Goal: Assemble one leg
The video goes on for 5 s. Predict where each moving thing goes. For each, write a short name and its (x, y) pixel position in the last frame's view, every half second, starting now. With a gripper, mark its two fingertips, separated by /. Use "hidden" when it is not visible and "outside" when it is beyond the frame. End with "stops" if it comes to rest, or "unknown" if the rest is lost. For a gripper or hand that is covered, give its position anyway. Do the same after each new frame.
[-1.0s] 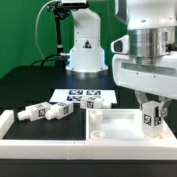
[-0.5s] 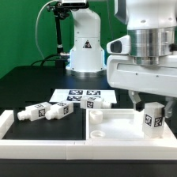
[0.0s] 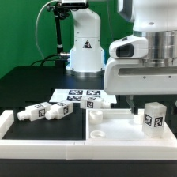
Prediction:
gripper: (139, 113)/(171, 113) (141, 116)/(165, 112) (147, 114)/(161, 114) (149, 113)/(158, 117) (143, 111)/(163, 120) (137, 113)/(170, 115) (142, 116)/(168, 114) (147, 115)/(161, 116) (150, 113)/(157, 118) (153, 113)/(156, 119) (155, 113)/(153, 118)

